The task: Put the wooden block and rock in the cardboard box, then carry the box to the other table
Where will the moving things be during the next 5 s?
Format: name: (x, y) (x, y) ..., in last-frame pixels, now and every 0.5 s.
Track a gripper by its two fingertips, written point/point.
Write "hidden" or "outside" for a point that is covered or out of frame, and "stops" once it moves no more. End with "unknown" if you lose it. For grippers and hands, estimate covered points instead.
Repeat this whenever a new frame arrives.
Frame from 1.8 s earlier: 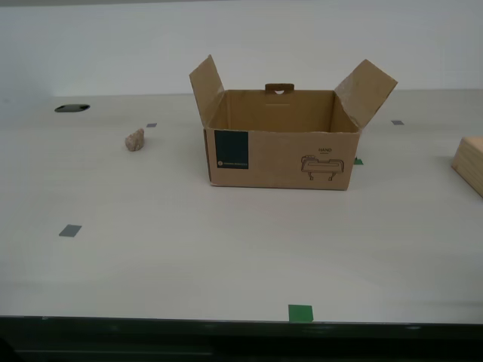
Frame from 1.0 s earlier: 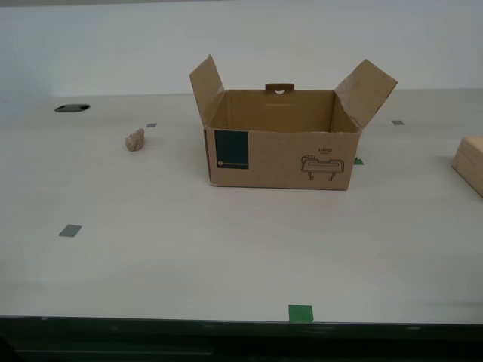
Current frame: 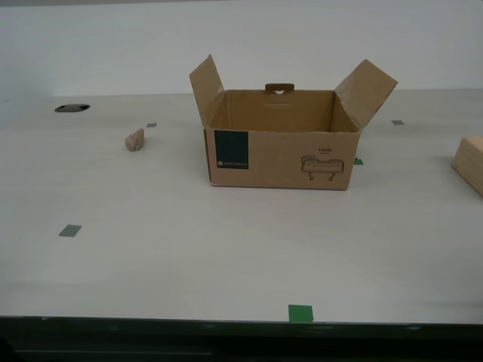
left gripper: outside outside (78, 38)/(124, 34) (87, 53)/(131, 50) (96, 68)/(138, 67) (105, 83)/(145, 83) (104, 85)/(143, 85) (103, 85)/(143, 85) (103, 86)/(142, 86) (104, 97)/(143, 98) (107, 109)/(145, 111)
right gripper: outside (461, 75)/(481, 76) (462, 83)/(481, 84) (462, 99)/(481, 100) (462, 116)/(481, 117) (462, 132)/(481, 133) (455, 154)/(481, 155) (448, 167)/(481, 168) (446, 167)/(481, 168) (448, 172)/(481, 173) (448, 174)/(481, 174)

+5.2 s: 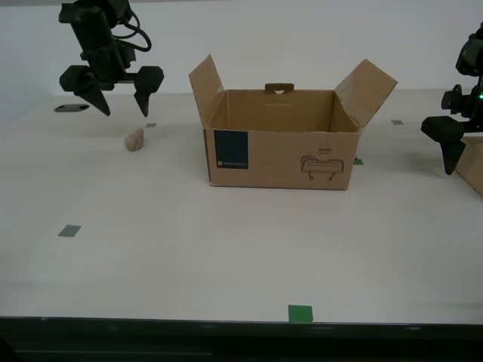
left gripper: (109, 115)/(146, 116) (111, 120)/(148, 122) (113, 126)/(149, 127) (115, 132)/(151, 133) (116, 138)/(152, 139) (117, 140)/(152, 142) (116, 146)/(152, 148) (118, 143)/(153, 145) (120, 143)/(151, 144) (123, 142)/(148, 143) (125, 141)/(143, 144)
right gripper: (448, 174)/(481, 175) (448, 174)/(481, 175) (448, 174)/(481, 175) (448, 174)/(481, 175) (448, 174)/(481, 175) (447, 174)/(481, 175) (447, 175)/(481, 176) (447, 175)/(481, 176) (448, 175)/(481, 176) (452, 175)/(481, 175) (459, 175)/(481, 173)

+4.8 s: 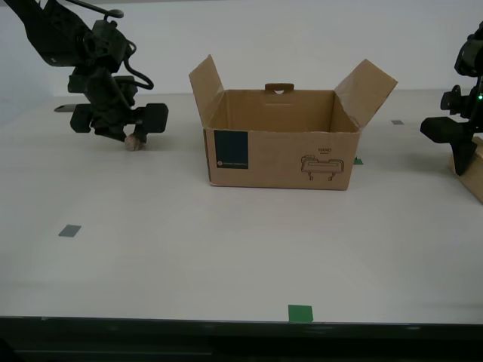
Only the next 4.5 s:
small brown rock: (134, 141) (132, 142) (132, 142) (132, 142) (132, 142) (130, 126) (125, 98) (127, 52) (156, 19) (196, 0)
wooden block: (472, 167) (471, 168) (471, 168) (471, 166) (472, 149) (474, 120) (475, 92) (471, 63) (455, 31) (426, 6)
left gripper: (126, 140)/(144, 143) (124, 143)/(141, 146) (125, 143)/(141, 145) (124, 143)/(141, 145) (123, 143)/(141, 146) (121, 126)/(139, 130) (116, 100)/(135, 103) (117, 53)/(138, 56) outside outside
right gripper: (459, 175)/(481, 173) (460, 175)/(481, 173) (459, 175)/(481, 173) (460, 172)/(481, 171) (463, 156)/(481, 155) (468, 127)/(481, 127) (473, 100)/(481, 100) (461, 63)/(481, 66) outside outside

